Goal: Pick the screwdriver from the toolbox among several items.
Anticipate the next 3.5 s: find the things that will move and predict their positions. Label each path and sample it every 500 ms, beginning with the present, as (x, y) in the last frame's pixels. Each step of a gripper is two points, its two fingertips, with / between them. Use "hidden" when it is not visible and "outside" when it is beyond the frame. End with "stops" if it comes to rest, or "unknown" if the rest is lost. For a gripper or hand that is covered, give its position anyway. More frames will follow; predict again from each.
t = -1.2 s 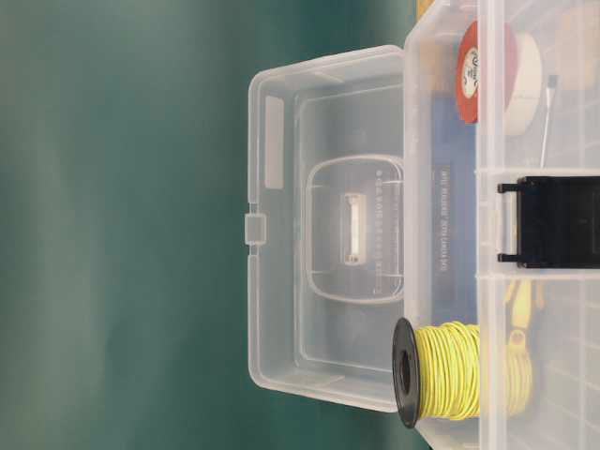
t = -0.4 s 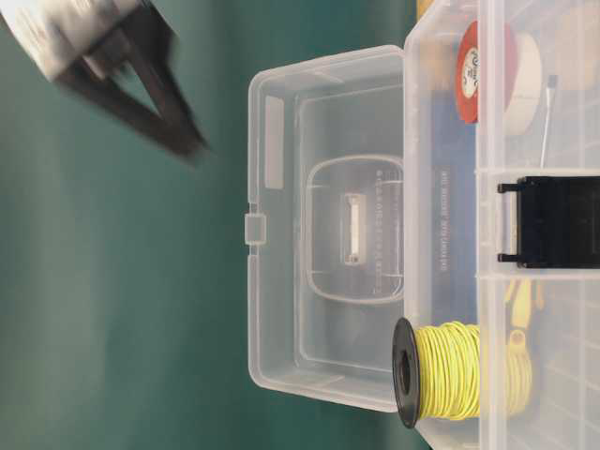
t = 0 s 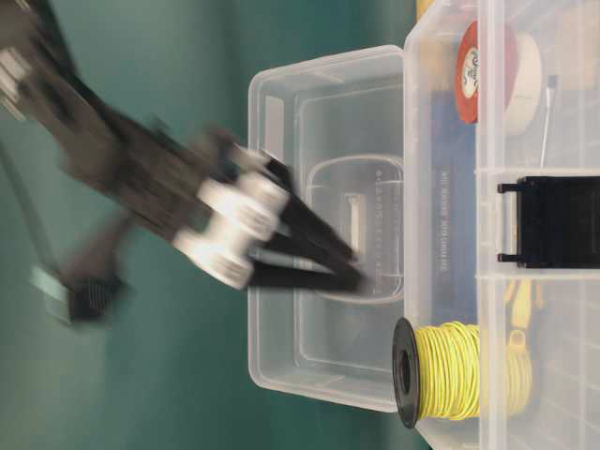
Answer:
yellow and black screwdriver: (532, 238) (526, 240) (408, 247) (282, 229) hidden hidden hidden hidden
robot gripper: (364, 290)/(368, 279) (524, 301)/(523, 278) (454, 314)/(444, 278) (313, 292)/(316, 263) outside outside outside (352, 243)/(369, 225)

